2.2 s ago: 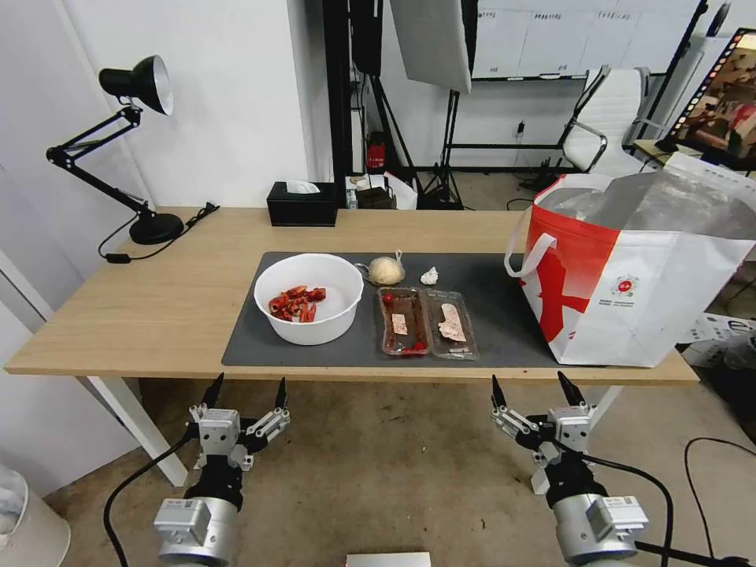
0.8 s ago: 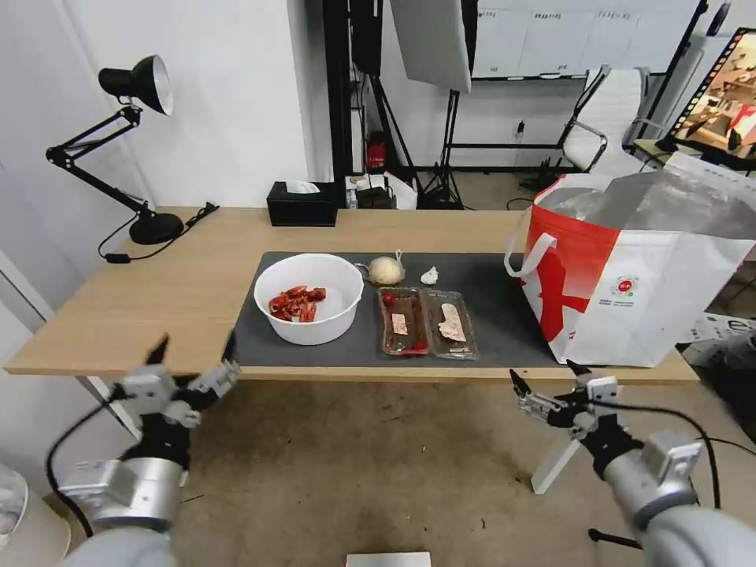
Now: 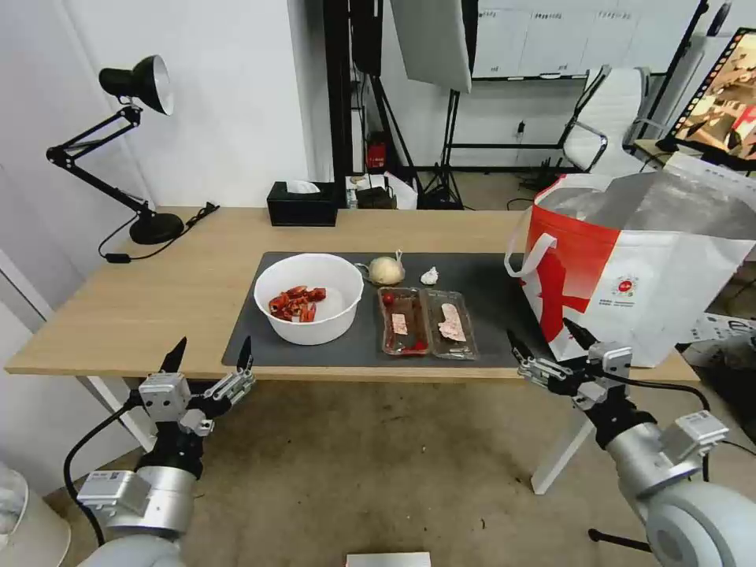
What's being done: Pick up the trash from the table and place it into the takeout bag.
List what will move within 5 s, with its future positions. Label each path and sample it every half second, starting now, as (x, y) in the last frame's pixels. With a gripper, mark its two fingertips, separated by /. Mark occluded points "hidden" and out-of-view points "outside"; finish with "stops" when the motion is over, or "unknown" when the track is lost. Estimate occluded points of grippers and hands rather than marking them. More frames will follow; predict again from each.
clear plastic clamshell food box: (428, 322) (428, 322) (428, 322) (428, 322) (428, 322) (428, 322) (428, 322) (428, 322) (428, 322) (418, 317) (407, 315)
robot's left gripper: (182, 343)/(249, 340) (186, 347)/(253, 344) (184, 346)/(252, 344) (183, 348)/(250, 346) (173, 354)/(241, 353) (165, 357)/(234, 355) (166, 363)/(235, 361) (163, 366)/(231, 363) stops
robot's right gripper: (564, 323)/(508, 333) (556, 331)/(502, 340) (553, 334)/(499, 343) (533, 344)/(492, 330) (458, 361)/(442, 322) (443, 361)/(427, 321) (433, 358)/(417, 318) (428, 360)/(412, 319) (430, 358)/(415, 316) (440, 345)/(421, 307) (437, 314)/(407, 289)

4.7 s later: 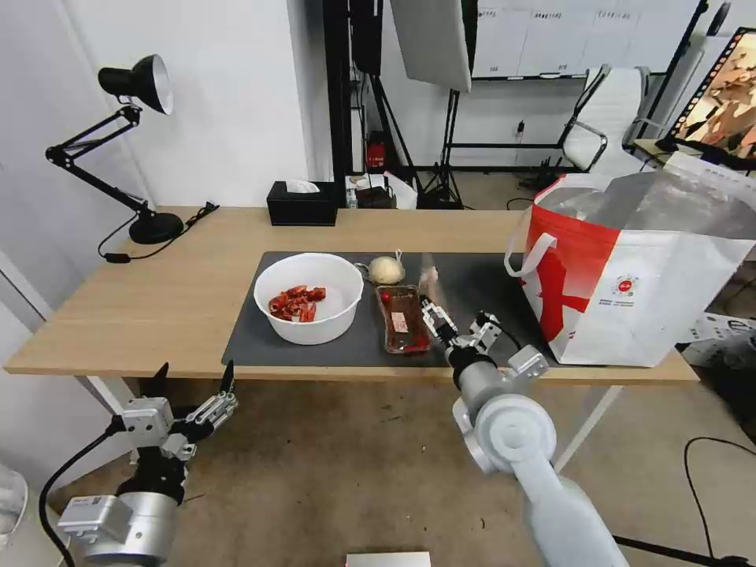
robot's left gripper: (164, 368)/(232, 363) (162, 370)/(231, 364) (160, 368)/(229, 361) (165, 363)/(234, 357) (191, 363)/(257, 361) (278, 365)/(323, 362) (325, 364)/(350, 350) (343, 349)/(365, 332) (363, 334)/(387, 314) (371, 343)/(400, 323) (380, 339)/(410, 319)
robot's right gripper: (445, 332)/(421, 299) (424, 320)/(398, 291) (434, 285)/(407, 265) (417, 259)/(406, 267) (402, 282)/(402, 282) (409, 292)/(409, 293) (407, 298)/(406, 298) stops

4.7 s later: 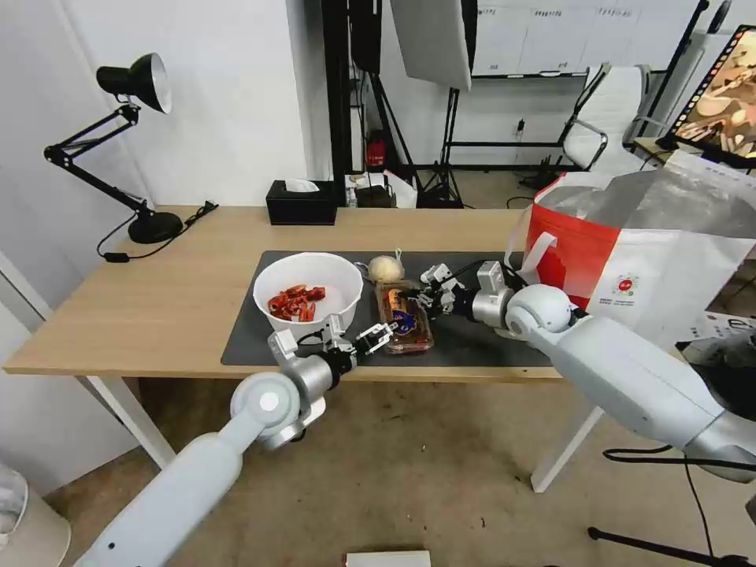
clear plastic clamshell food box: (404, 317) (404, 317) (404, 317) (407, 315) (407, 256) (439, 143) (582, 91) (638, 154) (651, 189) (656, 216) hidden
robot's left gripper: (374, 340)/(404, 320) (382, 337)/(408, 319) (391, 335)/(401, 328) (394, 331)/(394, 331) (392, 287)/(392, 287) (412, 166)/(412, 166) (552, 112)/(552, 112) (593, 169)/(594, 169) (599, 184)/(601, 189) (569, 160)/(587, 193) (417, 186)/(460, 224)
robot's right gripper: (401, 294)/(401, 294) (401, 298)/(401, 298) (401, 302)/(401, 303) (405, 303)/(404, 304) (465, 232)/(448, 235) (549, 294)/(498, 311) (560, 350)/(504, 367) (551, 356)/(497, 375) (548, 358)/(494, 378) (546, 360)/(493, 378) (563, 344)/(506, 353)

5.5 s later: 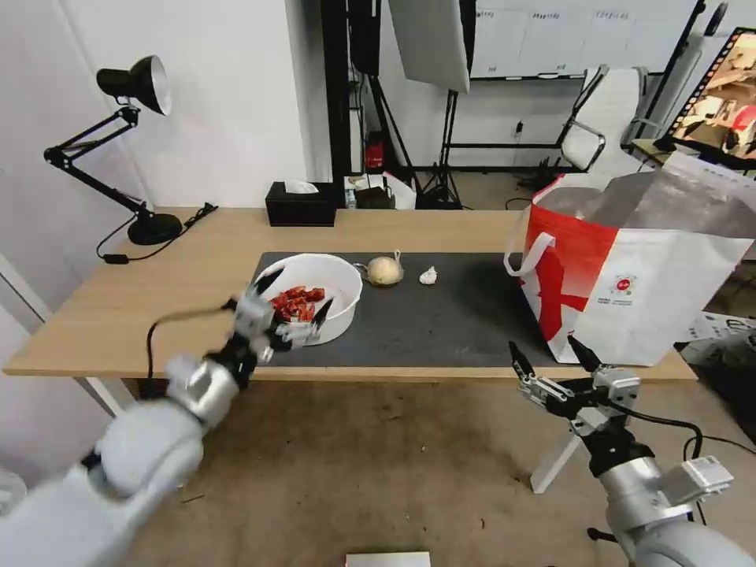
robot's left gripper: (286, 263)/(336, 295) (240, 355)/(294, 376) (247, 366)/(300, 387) (247, 365)/(299, 386) (238, 366)/(291, 386) (233, 373)/(286, 392) (228, 380)/(282, 398) (229, 381)/(283, 399) (232, 379)/(286, 397) (234, 376)/(288, 395) (243, 374)/(296, 395)
robot's right gripper: (569, 339)/(512, 344) (571, 374)/(515, 382) (563, 384)/(509, 393) (505, 324)/(460, 341) (470, 265)/(427, 274) (446, 258)/(407, 264) (444, 269)/(407, 274) (437, 276)/(417, 279) (434, 262)/(433, 262) (549, 156)/(549, 156) (625, 179)/(607, 179)

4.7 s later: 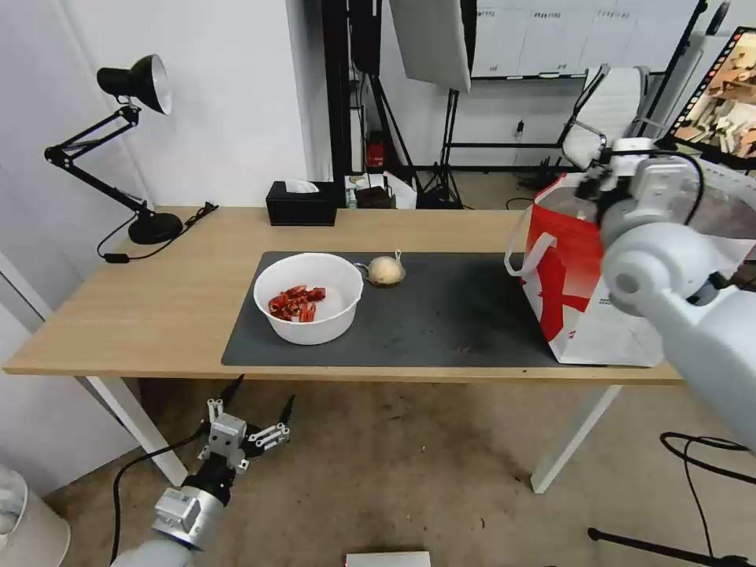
robot's left gripper: (241, 378)/(294, 397) (243, 373)/(296, 394) (240, 363)/(295, 384) (234, 375)/(290, 391) (237, 387)/(291, 402) (237, 387)/(291, 403) (237, 387)/(291, 403) (236, 381)/(290, 397) (226, 386)/(280, 401) stops
robot's right gripper: (604, 163)/(604, 163) (628, 182)/(597, 183) (543, 198)/(491, 207) (530, 318)/(481, 335) (540, 381)/(490, 390) (531, 385)/(482, 394) (524, 386)/(476, 396) (475, 271)/(435, 280) (401, 236)/(365, 247) (398, 256)/(365, 272) (396, 265)/(375, 273)

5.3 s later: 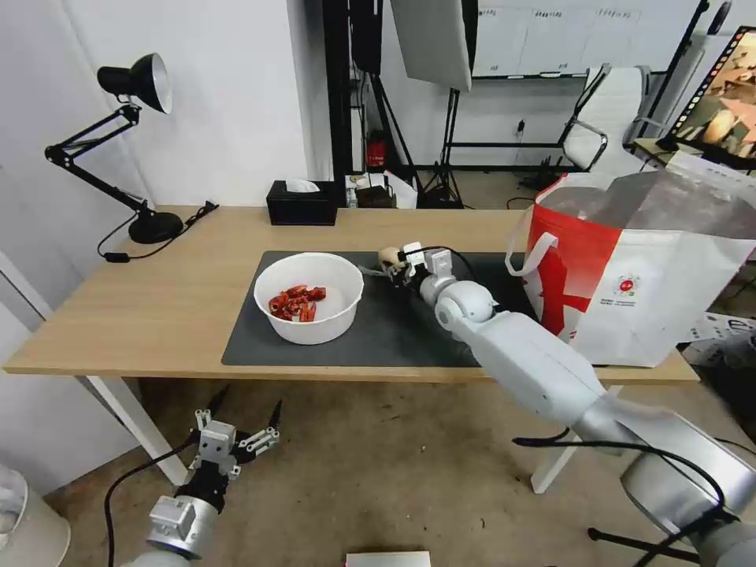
round beige bun in clear wrap: (392, 261) (467, 182) (620, 169) (604, 176) (566, 186) (558, 202) hidden hidden hidden hidden hidden
robot's left gripper: (227, 387)/(281, 402) (229, 391)/(284, 406) (234, 392)/(289, 407) (235, 395)/(290, 411) (242, 395)/(296, 412) (242, 397)/(297, 415) (242, 396)/(298, 414) (222, 392)/(282, 407) (224, 390)/(284, 403) (227, 390)/(286, 404) (196, 358)/(257, 366)
robot's right gripper: (395, 258)/(386, 261) (445, 193)/(441, 194) (623, 172)/(617, 172) (652, 168)/(610, 165) (668, 173)/(596, 169) (659, 199)/(598, 179) (685, 184)/(621, 165) (541, 187)/(489, 196) (552, 345)/(497, 357) (535, 368)/(483, 378) (534, 370)/(482, 379)

